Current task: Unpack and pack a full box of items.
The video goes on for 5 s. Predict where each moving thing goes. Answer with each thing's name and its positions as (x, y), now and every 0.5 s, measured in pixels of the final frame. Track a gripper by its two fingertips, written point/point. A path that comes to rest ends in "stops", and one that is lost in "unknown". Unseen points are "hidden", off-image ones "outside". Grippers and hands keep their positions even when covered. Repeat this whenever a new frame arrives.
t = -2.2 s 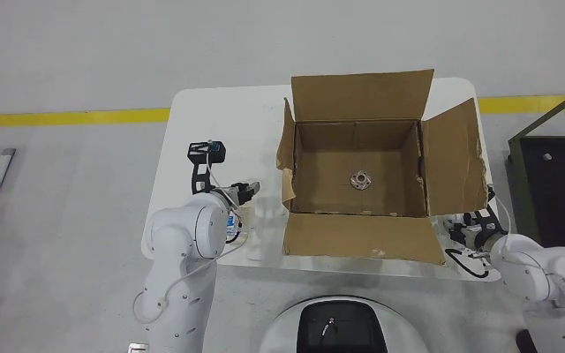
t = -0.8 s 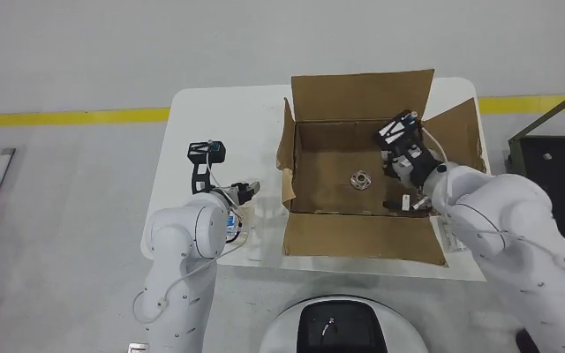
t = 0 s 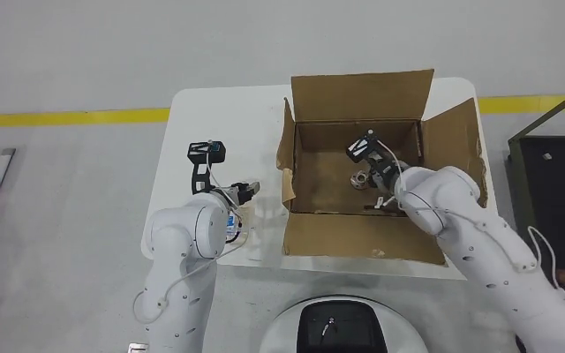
round metal flange: (360, 180) (360, 180) hidden hidden hidden hidden hidden (372, 146) (371, 148) (369, 152) (398, 118)
robot's right gripper: (370, 167)/(372, 166) (347, 181)/(366, 165) (348, 182)/(367, 167) (349, 182)/(363, 171) (350, 180)/(366, 167) (351, 183)/(365, 172) (350, 171)/(359, 165) (362, 138)/(373, 133) (361, 154)/(371, 148) (363, 148)/(373, 142) (385, 108)/(398, 103)

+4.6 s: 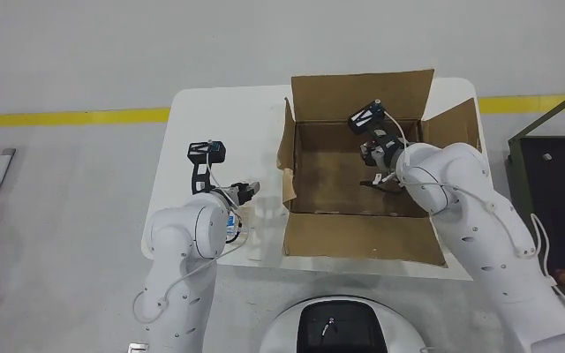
round metal flange: (369, 153) (405, 109) (446, 109) (503, 109) (499, 160) hidden hidden (466, 207) stops
robot's right gripper: (363, 148)/(373, 142) (400, 102)/(414, 97) (442, 101)/(458, 97) (504, 99)/(521, 98) (498, 150)/(513, 151) (471, 194)/(484, 195) (463, 201)/(475, 201) (458, 194)/(479, 195) (545, 98)/(546, 98) (546, 84)/(547, 83) (522, 73)/(523, 73)

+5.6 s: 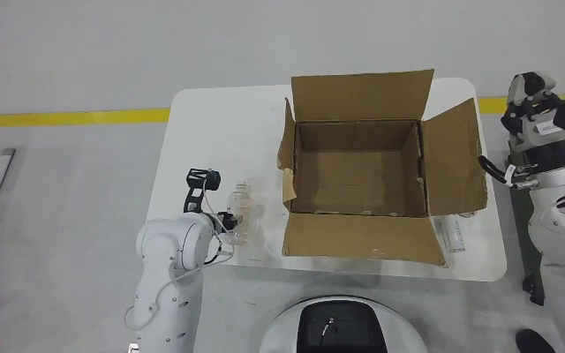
clear plastic water bottle: (239, 214) (240, 214) (239, 213) (231, 206) (222, 180) (220, 160) (215, 146) (233, 139) (272, 148) (282, 164) (290, 178)
brown cardboard box: (371, 168) (371, 168) (371, 168) (371, 168) (371, 168) (370, 168) (358, 173) (341, 178) (333, 180) (332, 179) (321, 183)
robot's left gripper: (193, 212)/(245, 219) (205, 217)/(253, 227) (214, 218)/(253, 226) (217, 215)/(243, 218) (211, 191)/(241, 191) (211, 167)/(243, 166) (211, 166)/(244, 165) (217, 137)/(253, 137) (270, 166)/(301, 168) (276, 175)/(305, 175) (290, 192)/(315, 186)
robot's right gripper: (518, 75)/(519, 74) (518, 75)/(519, 74) (518, 75)/(519, 74) (525, 71)/(556, 67) (507, 100)/(557, 113) (457, 133)/(481, 139) (461, 138)/(462, 138) (420, 150)/(420, 150) (430, 132)/(430, 132) (428, 132)/(428, 132) (417, 134)/(417, 134)

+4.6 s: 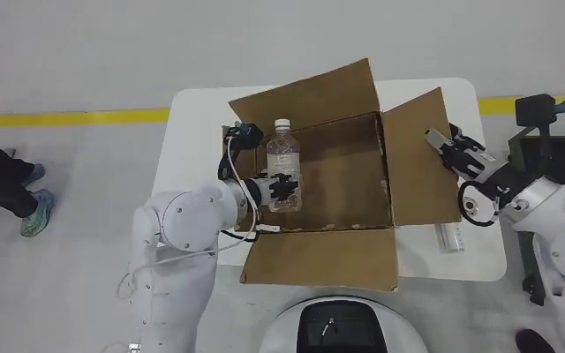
clear plastic water bottle: (283, 168) (292, 180) (290, 184) (282, 205) stops
small white spray bottle: (451, 229) (451, 229) (451, 229) (451, 229) (451, 229) (451, 229) (451, 229) (451, 229) (449, 222) (454, 188) (459, 155)
brown cardboard box: (332, 179) (319, 184) (313, 185) (321, 192) (329, 191) stops
robot's left gripper: (279, 179)/(307, 179) (289, 193)/(313, 185) (287, 198)/(311, 188) (274, 199)/(316, 182) (269, 187)/(317, 177) (273, 176)/(324, 172) (276, 176)/(327, 173) (276, 176)/(327, 173) (276, 176)/(327, 173) (276, 176)/(327, 173) (254, 155)/(305, 148)
robot's right gripper: (426, 133)/(426, 133) (414, 135)/(415, 135) (408, 139)/(408, 139) (409, 152)/(409, 152) (420, 148)/(433, 148) (483, 181)/(519, 176) (475, 202)/(499, 196) (459, 227)/(476, 223) (432, 239)/(487, 226) (436, 234)/(460, 228) (453, 189)/(462, 189)

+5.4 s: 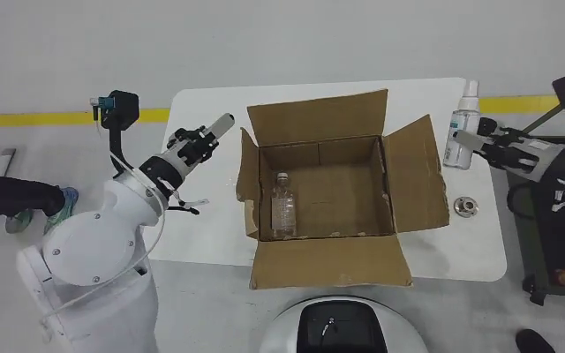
small white spray bottle: (463, 128) (426, 146) (370, 162) (320, 179) (305, 190) (302, 197) (299, 201) (308, 201) (320, 201) (324, 201) (317, 202)
robot's left gripper: (192, 140)/(235, 118) (161, 142)/(195, 110) stops
robot's right gripper: (456, 135)/(463, 133) (402, 164)/(407, 159) (368, 162)/(374, 158) (305, 195)/(313, 192) (302, 194)/(310, 192) (298, 201)/(305, 202) (294, 203)/(305, 204) (289, 200)/(312, 202) (337, 153)/(347, 154) (419, 150)/(420, 150) (443, 133)/(444, 134)

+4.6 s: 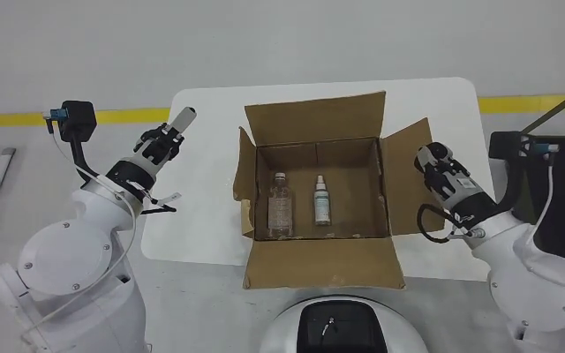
round metal flange: hidden (466, 207) (466, 207) (466, 207) (466, 207) (466, 207) (466, 207) (466, 207) (465, 207) (464, 206) (460, 196)
robot's right gripper: (419, 149)/(420, 150) (476, 114)/(476, 114) (524, 119)/(525, 119) (520, 120)/(520, 120) (466, 184)/(466, 184) (465, 192)/(465, 192) (454, 206)/(474, 191) (455, 210)/(475, 196) (454, 209)/(472, 196) (458, 213)/(475, 200) (459, 202)/(466, 197)

